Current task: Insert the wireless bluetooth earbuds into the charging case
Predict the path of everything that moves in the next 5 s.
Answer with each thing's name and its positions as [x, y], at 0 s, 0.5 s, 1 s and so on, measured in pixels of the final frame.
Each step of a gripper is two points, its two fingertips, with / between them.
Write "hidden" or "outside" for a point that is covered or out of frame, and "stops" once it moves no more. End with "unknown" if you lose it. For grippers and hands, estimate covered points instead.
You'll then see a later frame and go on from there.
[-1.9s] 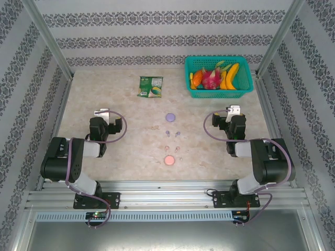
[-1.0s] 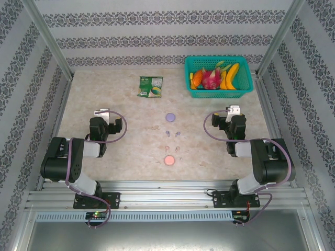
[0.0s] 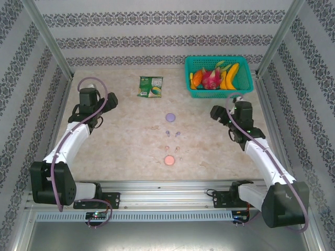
robot's left gripper: [95, 105]/[112, 98] [111, 132]/[125, 122] [115, 135]/[128, 124] [117, 134]/[129, 122] [117, 134]/[130, 122] [117, 133]/[130, 122] [118, 133]/[130, 122] [118, 133]/[130, 122] [118, 133]/[130, 122] [116, 133]/[129, 121] [116, 140]/[128, 129]
robot's right gripper: [215, 109]/[230, 116] [180, 145]/[195, 147] [169, 147]/[185, 152] [161, 153]/[176, 158] [162, 155]/[176, 160] [165, 158]/[178, 162] [166, 158]/[178, 162] [166, 159]/[176, 163] [166, 160]/[176, 163] [159, 160]/[169, 162] [149, 130]/[159, 134]

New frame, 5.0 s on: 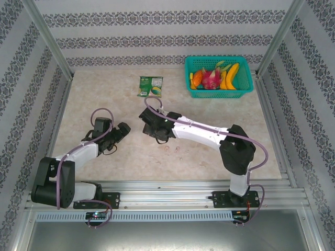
pink round charging case: hidden [150, 121] [148, 122] [147, 124] [147, 124] [147, 124] [147, 124] [146, 120] [146, 116] [147, 114] [149, 114]
robot's left gripper: [116, 140]/[128, 129] [121, 132]/[131, 124] [132, 131]/[139, 127] [139, 131]/[146, 128] [138, 129]/[144, 126] [140, 125]/[146, 122] [142, 124]/[146, 122] [144, 123]/[146, 122] [144, 122]/[145, 121] [147, 113]/[149, 113] [150, 116]/[152, 116]
robot's right gripper: [149, 130]/[158, 134] [146, 118]/[154, 123] [144, 119]/[151, 125] [142, 118]/[148, 124] [141, 117]/[147, 124] [141, 118]/[147, 125] [141, 118]/[147, 125] [142, 117]/[148, 125] [146, 103]/[155, 114] [161, 113]/[170, 118] [156, 113]/[164, 115]

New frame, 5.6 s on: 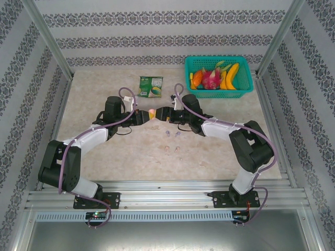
pink round charging case: [152, 113] [152, 113] [152, 113] [155, 112] [156, 111] [155, 111] [155, 112] [155, 111] [155, 110] stops
robot's left gripper: [151, 116]/[152, 116] [151, 116]/[152, 116] [151, 115]/[152, 115] [154, 113]/[155, 113] [154, 114]/[155, 113] [154, 113]/[155, 113] [154, 113]/[155, 113] [154, 113]/[155, 113] [154, 112]/[155, 112] [154, 112]/[155, 112] [149, 112]/[158, 110]
robot's right gripper: [155, 114]/[161, 116] [157, 111]/[164, 114] [161, 114]/[167, 117] [163, 109]/[166, 111] [160, 110]/[162, 112] [159, 111]/[160, 112] [159, 112]/[161, 114] [160, 113]/[161, 114] [159, 111]/[159, 112] [159, 112]/[159, 112] [162, 114]/[162, 114]

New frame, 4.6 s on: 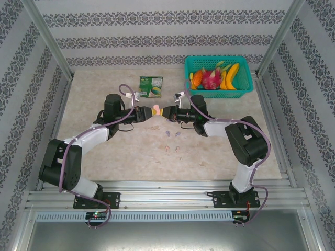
pink round charging case: [157, 110] [159, 110] [161, 107] [165, 106] stops
robot's left gripper: [154, 113]/[156, 112] [148, 107]/[158, 107] [148, 101]/[160, 103] [155, 106]/[162, 107] [159, 107]/[164, 107] [162, 110]/[165, 111] [162, 110]/[165, 111] [163, 109]/[165, 109] stops
robot's right gripper: [159, 113]/[159, 113] [162, 112]/[163, 112] [167, 107]/[167, 107] stops

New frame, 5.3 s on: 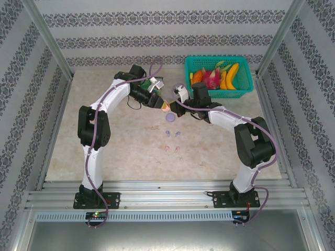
robot's right gripper: [169, 105]/[169, 105] [170, 104]/[175, 101] [186, 87]/[194, 87] [187, 106]/[194, 107] [191, 124]/[199, 125] [190, 127]/[199, 129] [188, 129]/[196, 132] [182, 140]/[190, 143] [177, 145]/[185, 147] [176, 148]/[183, 150] [177, 148]/[182, 149]

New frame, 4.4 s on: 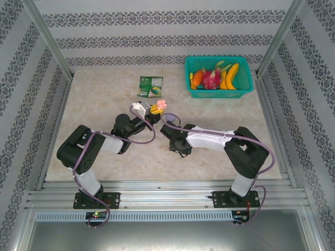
robot's right gripper: [176, 147]/[183, 149] [177, 148]/[182, 149] [178, 149]/[183, 151] [179, 149]/[182, 150] [180, 148]/[182, 148] [180, 145]/[184, 146] [177, 144]/[183, 142] [177, 148]/[183, 146] stops

